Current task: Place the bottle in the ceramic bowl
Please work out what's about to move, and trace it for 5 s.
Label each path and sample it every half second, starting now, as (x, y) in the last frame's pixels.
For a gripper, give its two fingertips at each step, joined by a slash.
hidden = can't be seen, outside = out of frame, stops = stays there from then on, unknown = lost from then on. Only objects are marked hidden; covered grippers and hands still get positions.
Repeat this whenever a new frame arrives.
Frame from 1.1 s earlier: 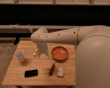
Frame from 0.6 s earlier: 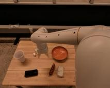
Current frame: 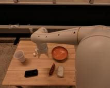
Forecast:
small clear plastic bottle with white cap: (38, 50) (38, 50) (38, 50) (38, 50) (38, 50) (38, 50) (38, 50) (38, 51) (40, 51) (41, 50) (44, 50)
robot's right gripper: (39, 58)/(50, 57) (39, 58)/(50, 57) (39, 58)/(50, 57) (37, 54)/(47, 53) (35, 47)/(44, 47) (36, 47)/(44, 48) (35, 48)/(43, 49) (36, 49)/(44, 49) (40, 50)/(43, 51) (41, 49)/(42, 49) (45, 49)/(46, 49)

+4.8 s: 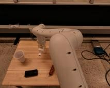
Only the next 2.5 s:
small clear plastic bottle with white cap: (42, 49) (47, 51) (54, 51) (56, 51) (58, 52) (59, 54)
robot's right gripper: (43, 48)/(44, 48) (49, 51)/(49, 51) (55, 51)/(56, 51) (54, 50)/(62, 52) (54, 49)/(64, 53) (53, 49)/(64, 53)

